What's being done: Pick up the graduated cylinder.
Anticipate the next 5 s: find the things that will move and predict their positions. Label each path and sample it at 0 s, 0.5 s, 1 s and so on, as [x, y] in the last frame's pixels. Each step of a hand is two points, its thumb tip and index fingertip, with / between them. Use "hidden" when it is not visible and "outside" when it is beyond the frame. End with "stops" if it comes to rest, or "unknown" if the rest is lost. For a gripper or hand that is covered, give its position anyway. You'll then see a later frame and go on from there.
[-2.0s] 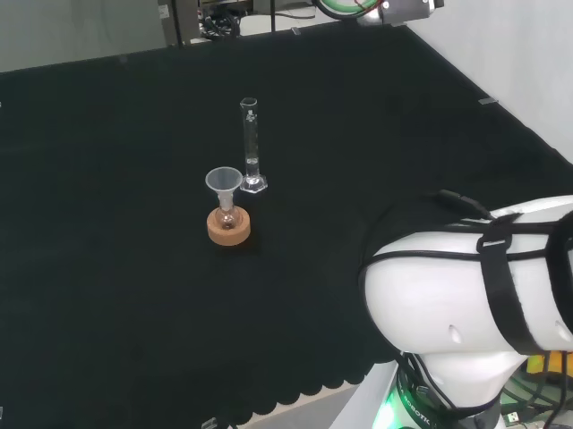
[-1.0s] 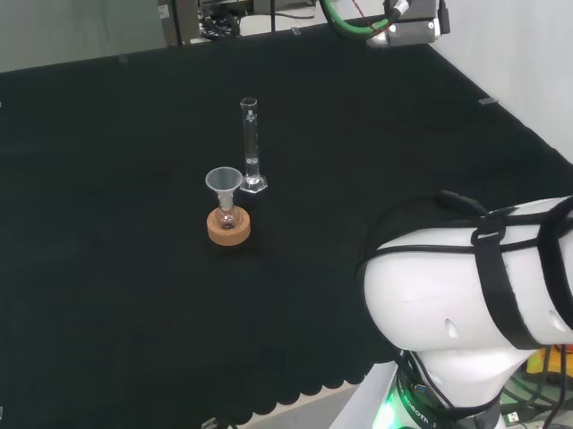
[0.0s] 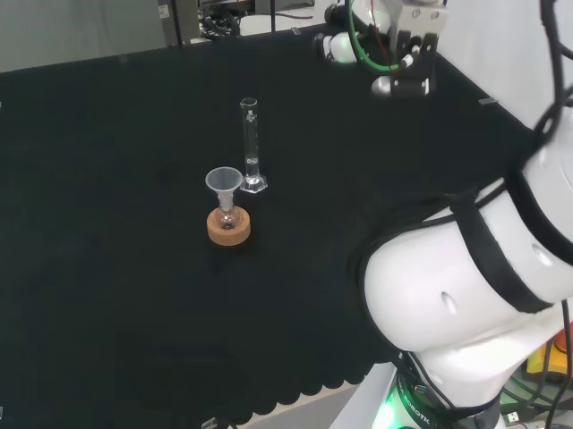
white and black robot hand: [318, 43]/[328, 13] [309, 79]/[318, 50] [312, 72]/[319, 37] [311, 55]/[315, 18] [290, 117]/[293, 84] [282, 131]/[284, 98] [271, 137]/[271, 102] [261, 142]/[255, 106] [253, 148]/[247, 111] [244, 153]/[240, 115] [243, 156]/[238, 121]

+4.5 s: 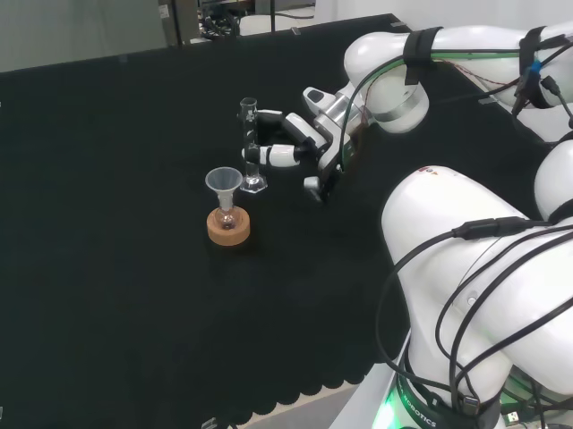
clear glass graduated cylinder: [252, 147] [252, 147] [252, 147] [252, 147] [252, 147] [252, 147] [252, 147] [254, 146] [258, 145] [257, 140] [257, 135]
white and black robot hand: [244, 153]/[240, 115] [243, 156]/[238, 121] [243, 156]/[237, 123] [240, 156]/[235, 124] [242, 151]/[237, 125] [242, 147]/[236, 129] [243, 147]/[237, 129] [244, 147]/[239, 130] [244, 145]/[244, 131] [243, 142]/[243, 124] [242, 139]/[241, 117]

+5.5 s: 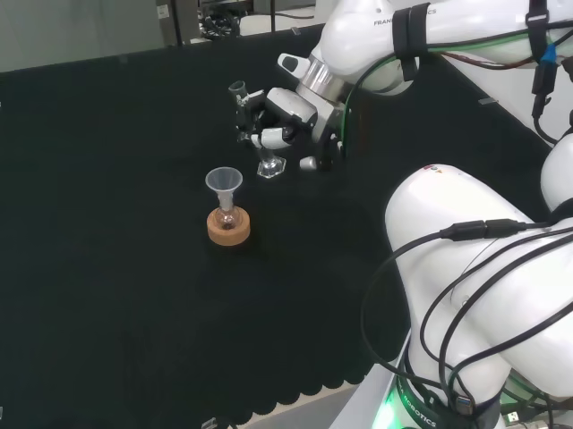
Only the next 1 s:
clear glass graduated cylinder: [256, 131] [263, 128] [273, 114]
white and black robot hand: [241, 136]/[239, 111] [247, 133]/[244, 110] [258, 120]/[252, 97]

